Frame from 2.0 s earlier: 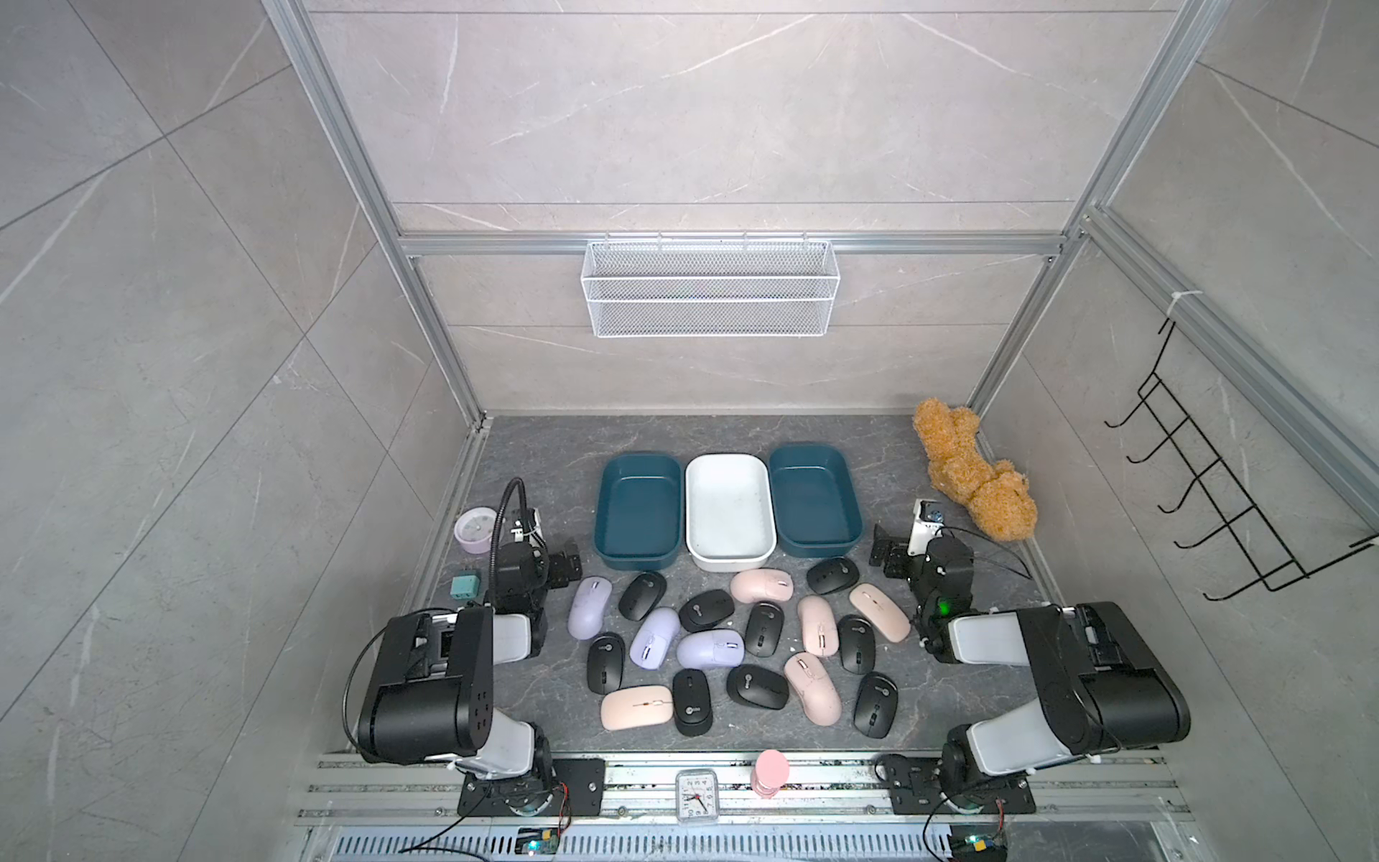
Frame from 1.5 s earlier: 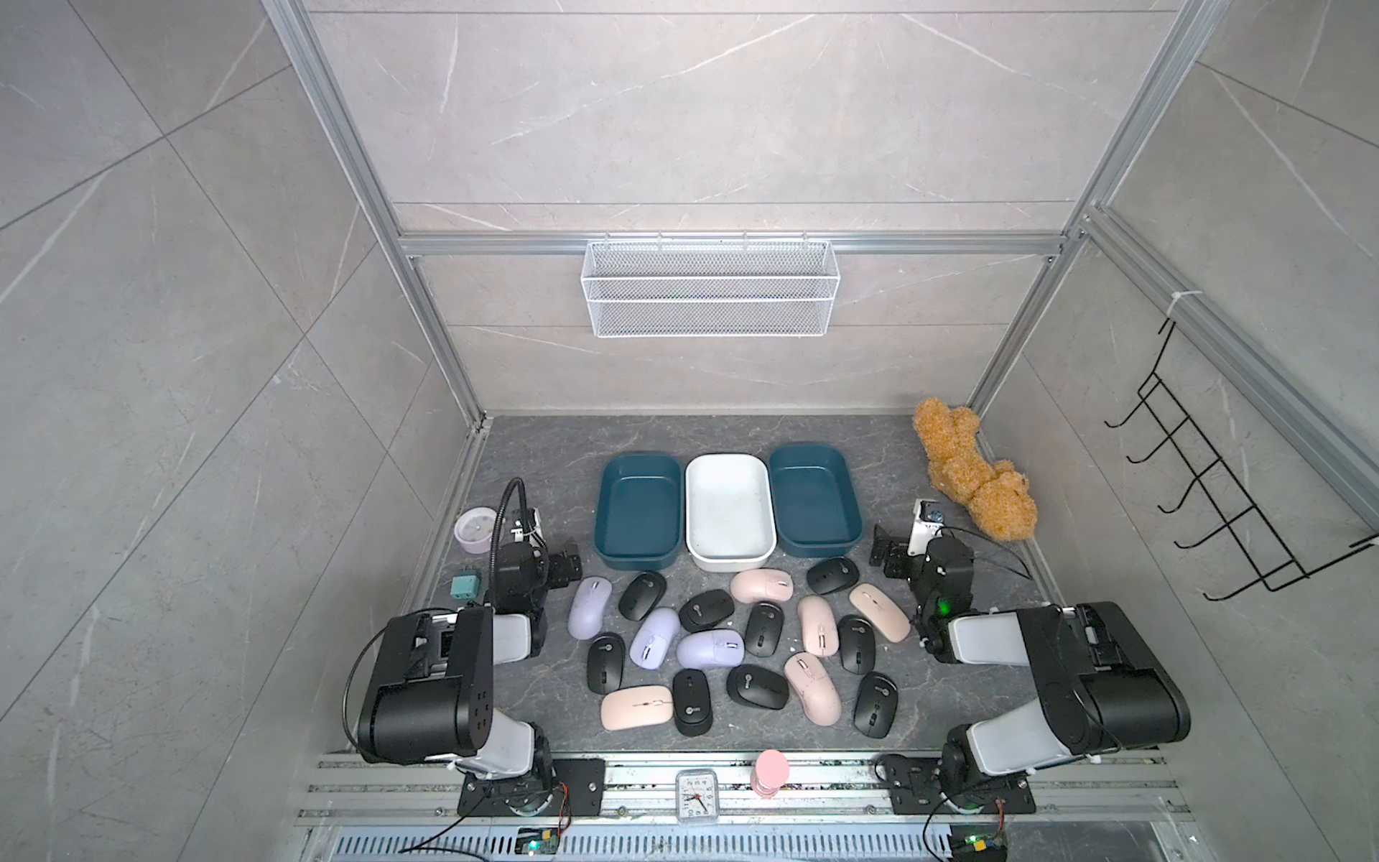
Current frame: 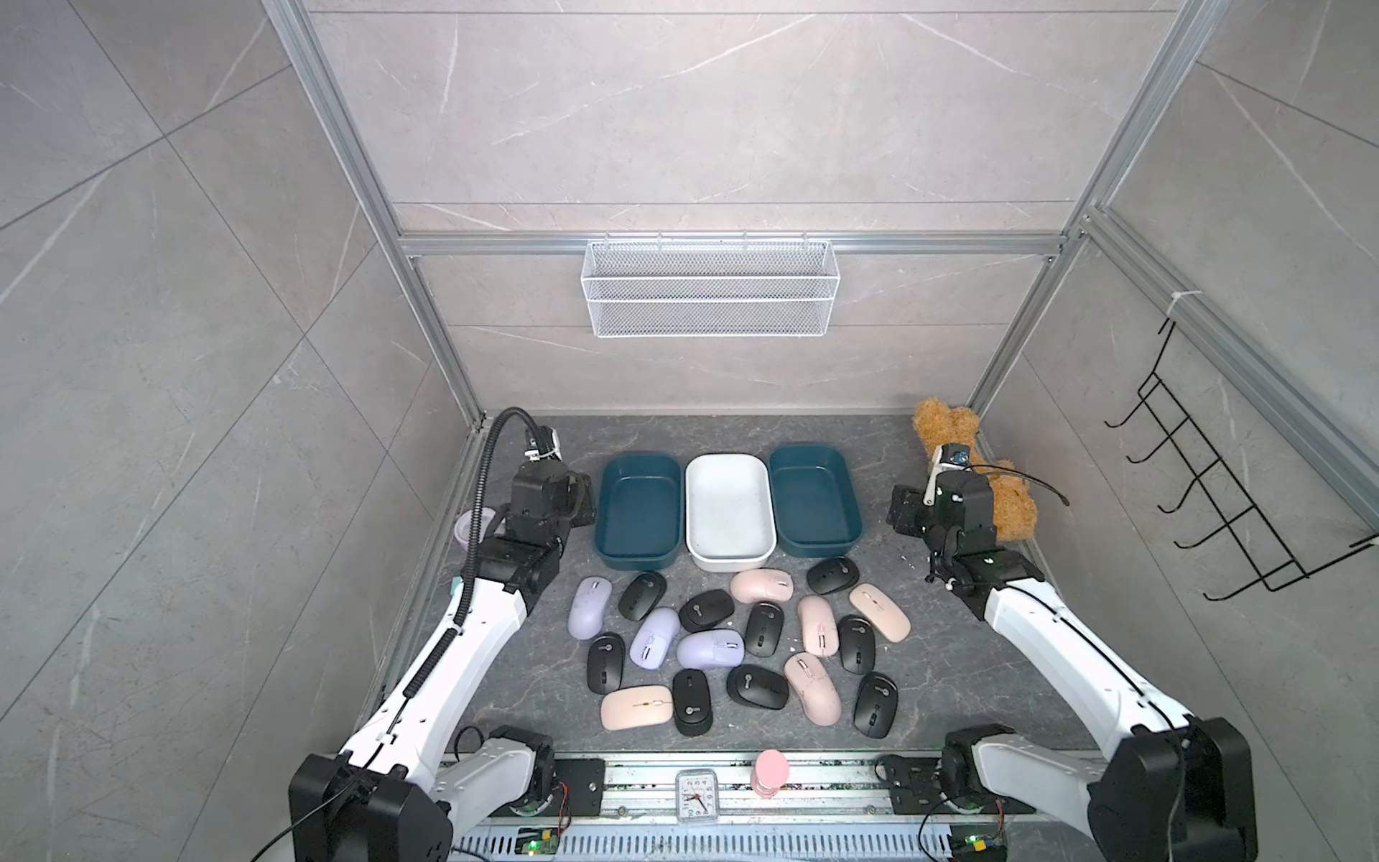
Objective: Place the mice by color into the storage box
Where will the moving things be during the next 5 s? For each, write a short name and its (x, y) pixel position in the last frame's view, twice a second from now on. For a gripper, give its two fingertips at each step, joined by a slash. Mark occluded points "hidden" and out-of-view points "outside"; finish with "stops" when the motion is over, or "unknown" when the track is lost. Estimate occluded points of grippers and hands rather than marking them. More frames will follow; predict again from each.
robot's left gripper: (547, 484)/(582, 478) (556, 518)/(592, 516) (568, 529)/(602, 526) (574, 526)/(607, 523) stops
robot's right gripper: (896, 489)/(936, 497) (889, 507)/(930, 515) (855, 553)/(892, 554) (820, 628)/(856, 622) (804, 673)/(840, 663) (801, 686)/(837, 676) (795, 690)/(832, 679) (793, 691)/(830, 681) (791, 691)/(825, 683) (802, 686)/(835, 678) (786, 654)/(820, 647)

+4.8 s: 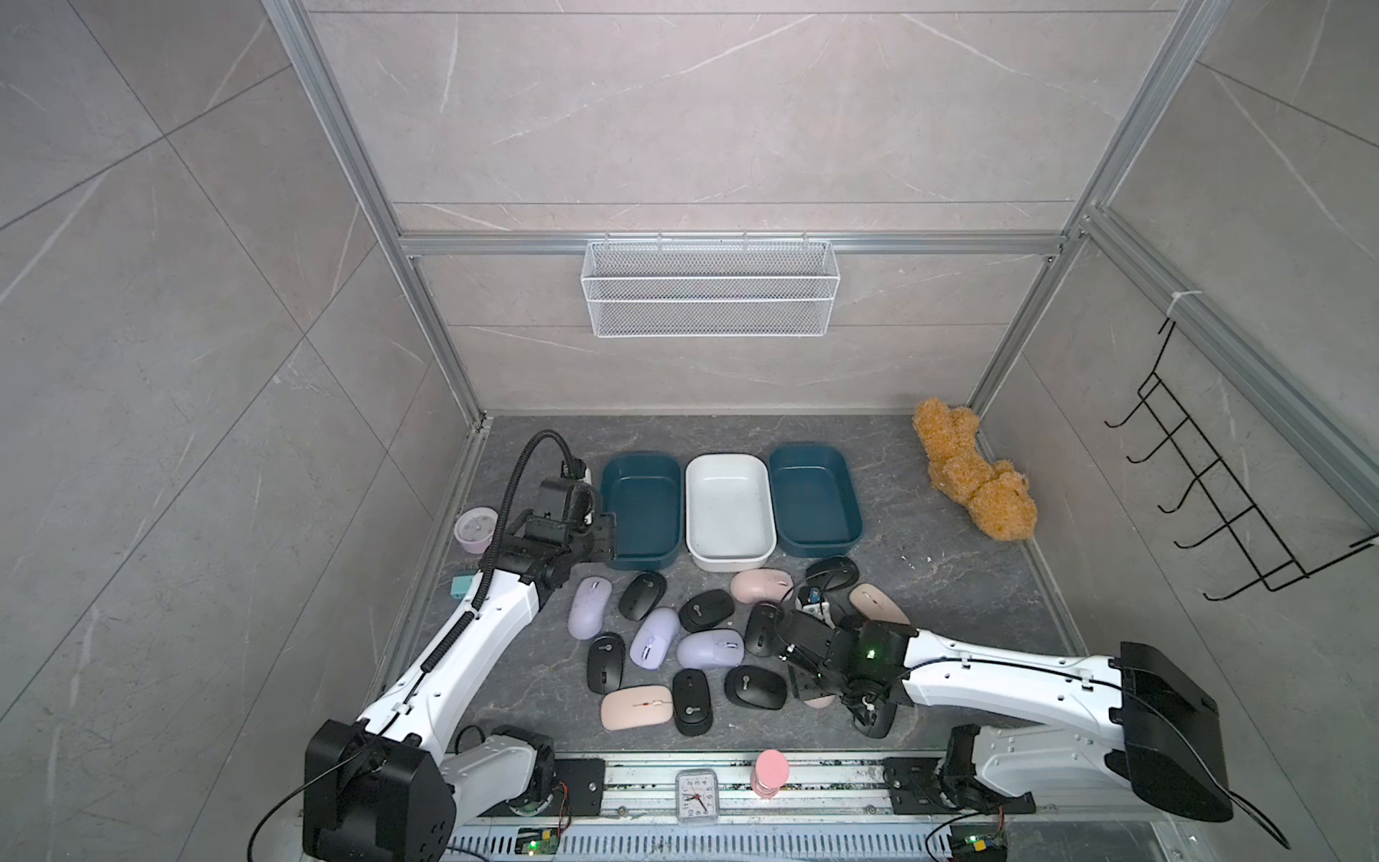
pink mouse: (810, 675) hidden hidden (797, 554) (798, 509) (799, 498) (799, 511) stops
robot's right gripper: (793, 668)/(827, 661) (778, 636)/(813, 628) (772, 598)/(807, 586) (789, 557)/(823, 549) (780, 503)/(811, 500) (784, 494)/(812, 494) (786, 509)/(814, 508) (784, 513)/(811, 512) (780, 508)/(816, 508) (812, 471)/(852, 473) (849, 597)/(895, 602)

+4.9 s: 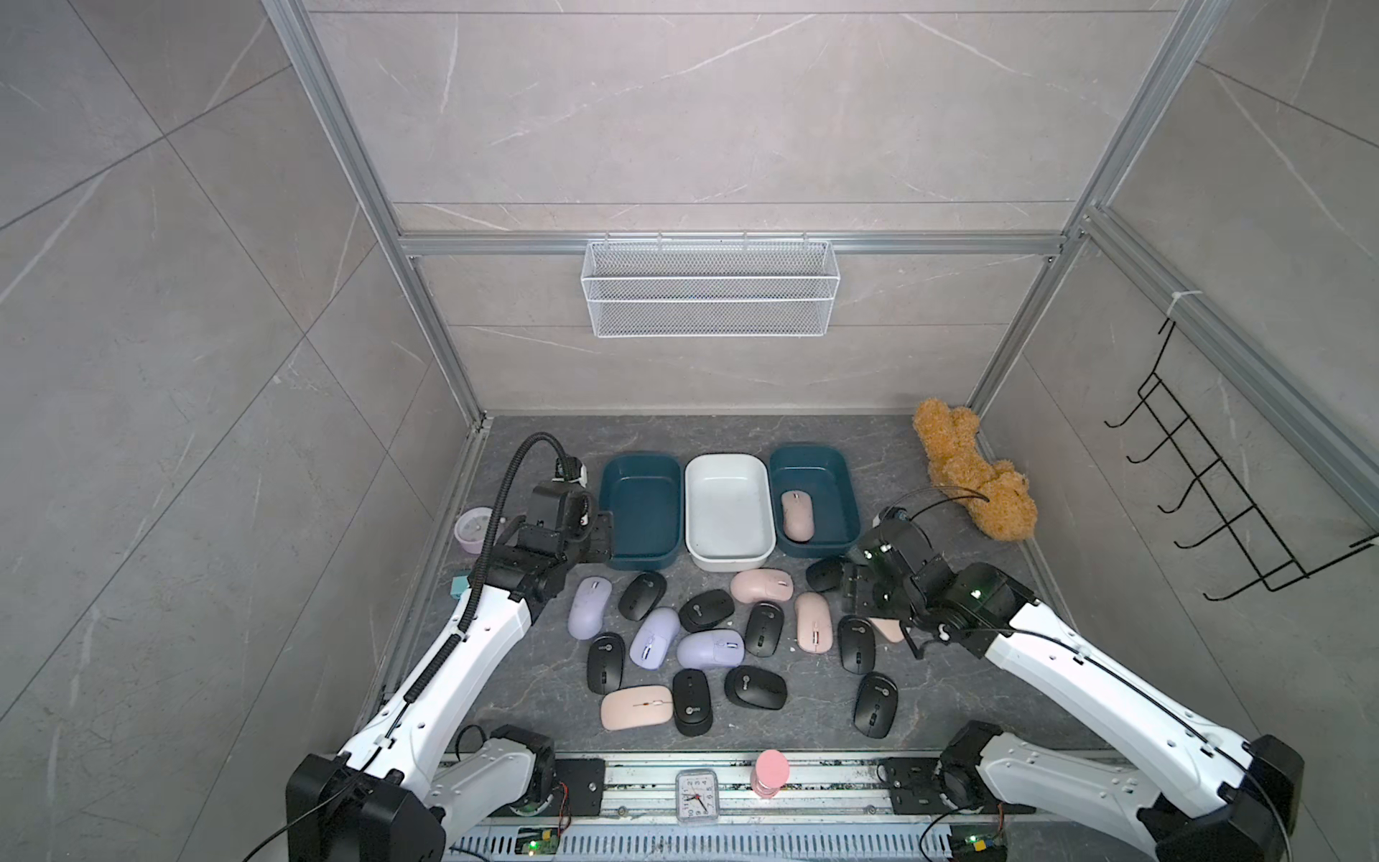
black mouse: (875, 705) (875, 705) (875, 705) (875, 705) (873, 704) (869, 697) (862, 670) (835, 631) (786, 580) (747, 544) (724, 530)
robot's right gripper: (844, 585)/(890, 589) (859, 663)/(908, 673) (858, 687)/(908, 704) (851, 694)/(899, 712) (852, 699)/(895, 714) (856, 700)/(894, 713) (854, 671)/(893, 680) (821, 621)/(861, 621) (771, 572)/(808, 566) (737, 541)/(772, 536) (708, 528)/(740, 522)

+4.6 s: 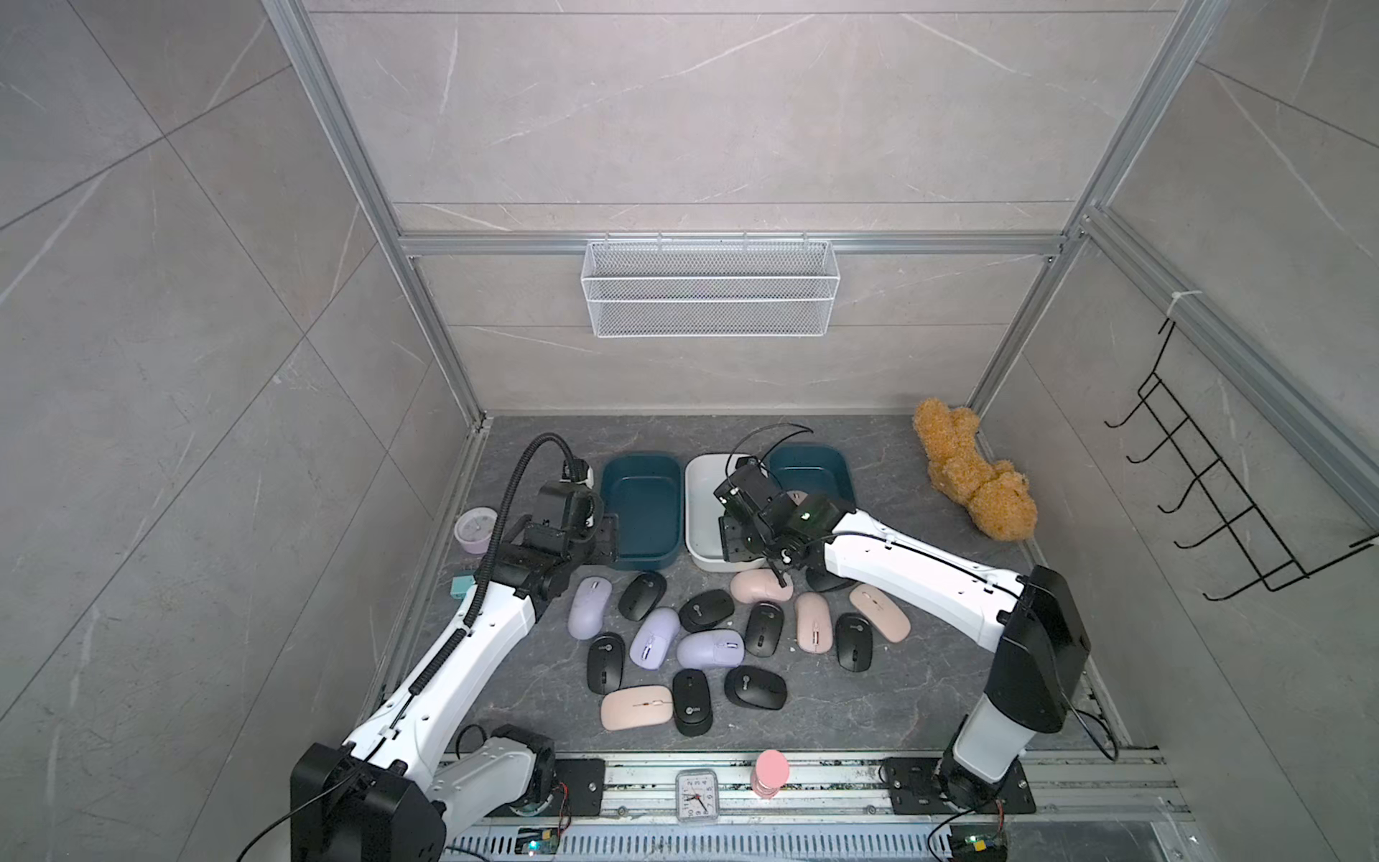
black mouse: (737, 534) (719, 529) stops
robot's left gripper: (576, 528)/(614, 528) (573, 526)/(611, 526) (571, 525)/(609, 525) (572, 526)/(610, 526) (572, 526)/(610, 526) (572, 526)/(610, 526) (571, 526)/(609, 526) (567, 530)/(606, 528) (570, 598)/(608, 586) (587, 645)/(627, 637) (572, 672)/(612, 663)
robot's right gripper: (725, 535)/(759, 529) (703, 528)/(735, 523) (695, 524)/(725, 520) (693, 525)/(722, 522) (698, 525)/(727, 522) (697, 528)/(729, 526) (697, 521)/(730, 520) (742, 512)/(779, 513) (776, 562)/(813, 561) stops

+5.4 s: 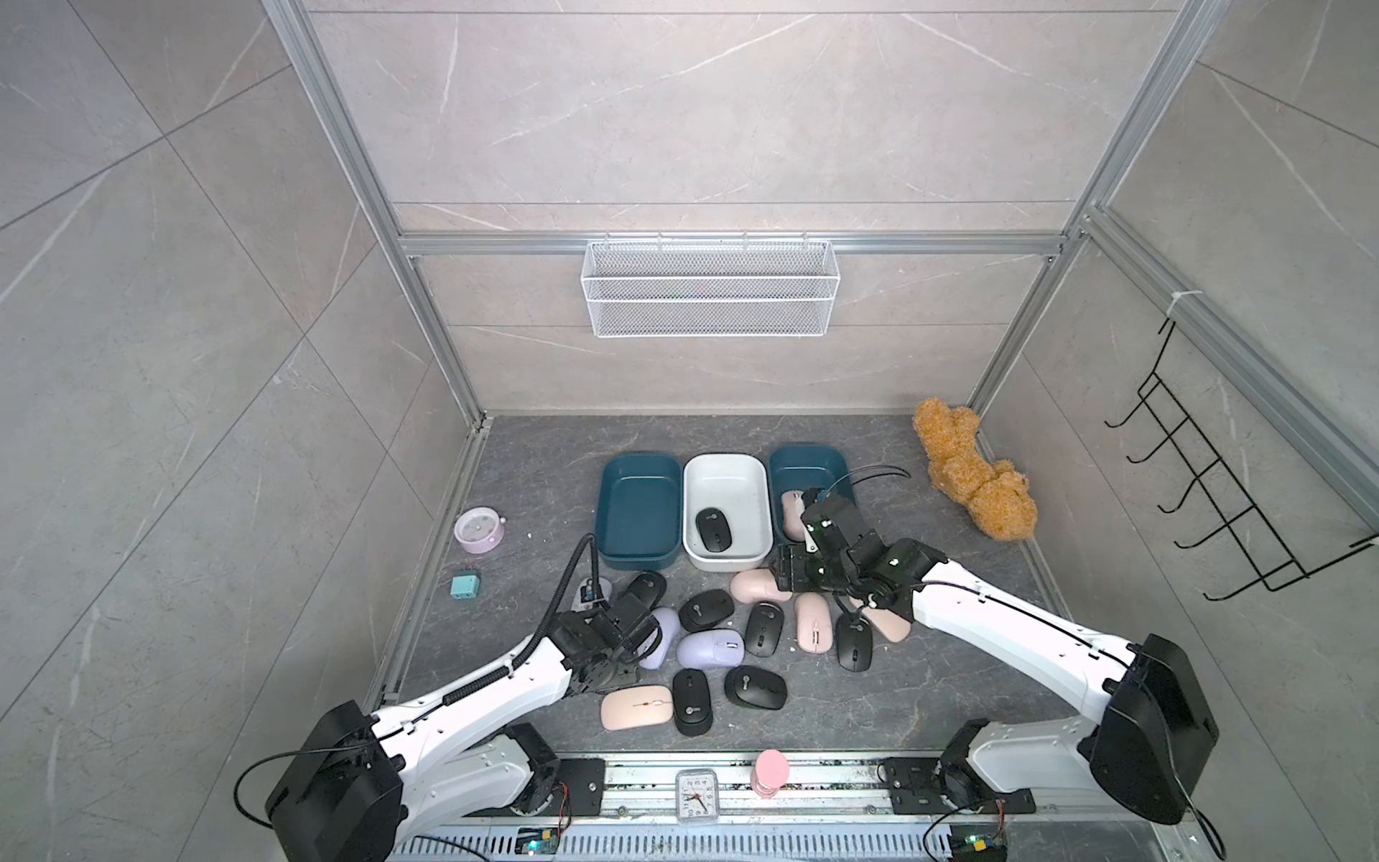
black mouse: (606, 662) (606, 662) (606, 662) (606, 662) (609, 649) (613, 633) (643, 597) (692, 546) (740, 495) (749, 496) (748, 509)
robot's left gripper: (581, 672)/(623, 664) (583, 677)/(626, 671) (586, 673)/(627, 666) (587, 667)/(624, 658) (594, 664)/(626, 657) (590, 645)/(623, 638) (618, 571)/(651, 566) (690, 510)/(720, 510) (738, 483)/(768, 484) (741, 497)/(769, 498) (739, 508)/(767, 508)
robot's right gripper: (770, 565)/(807, 563) (768, 563)/(804, 562) (764, 561)/(801, 561) (761, 560)/(796, 560) (760, 559)/(796, 559) (764, 555)/(800, 556) (779, 555)/(816, 556) (805, 548)/(845, 551) (823, 550)/(863, 554) stops

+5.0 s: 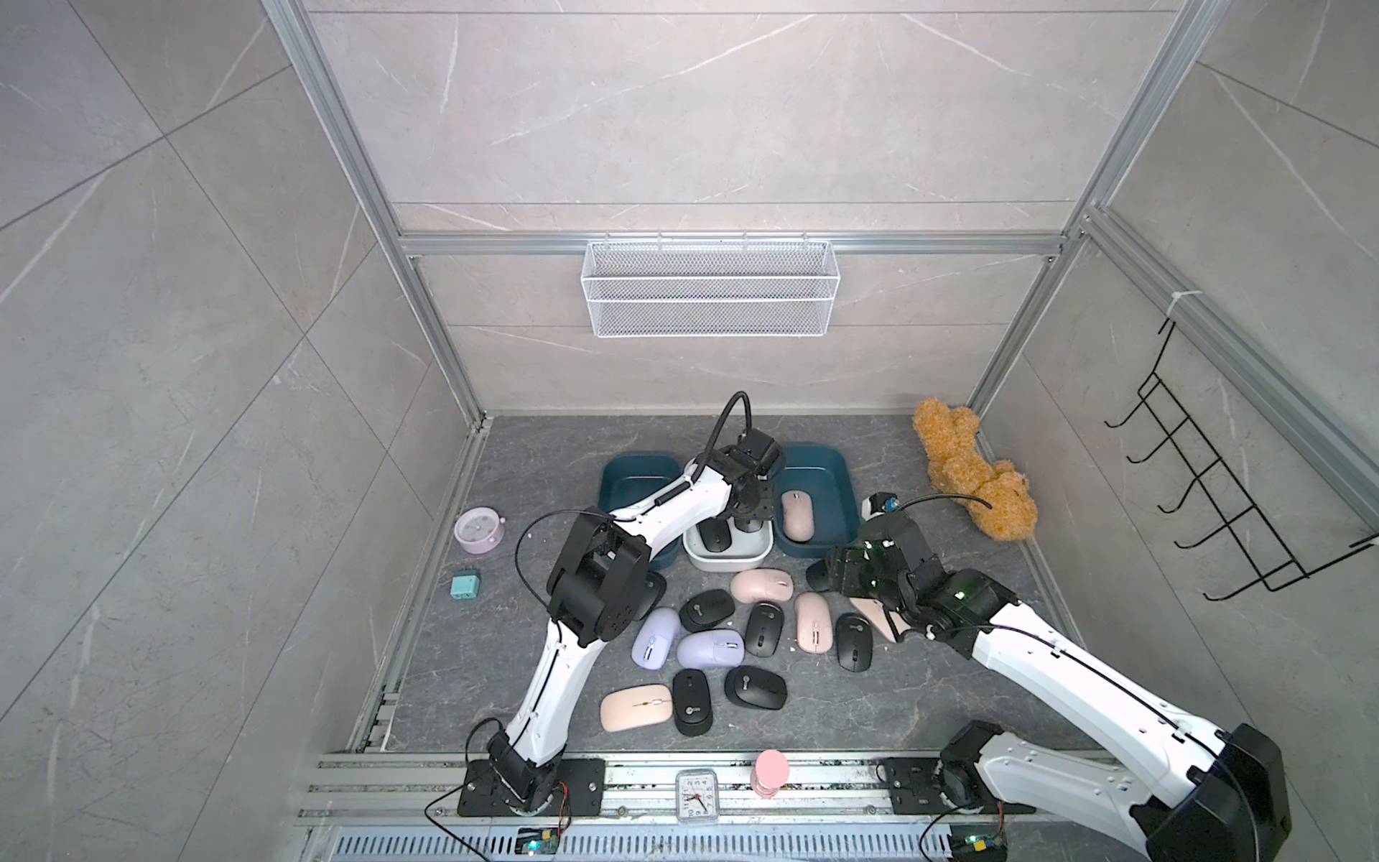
robot's left gripper: (739, 508)/(767, 508) (743, 509)/(770, 508) (742, 509)/(770, 508) (726, 515)/(754, 514) (731, 520)/(758, 519) (729, 520)/(762, 518) (720, 498)/(753, 496) (625, 566)/(662, 563) (601, 632)/(638, 629) (625, 642)/(664, 645) (632, 641)/(672, 646)

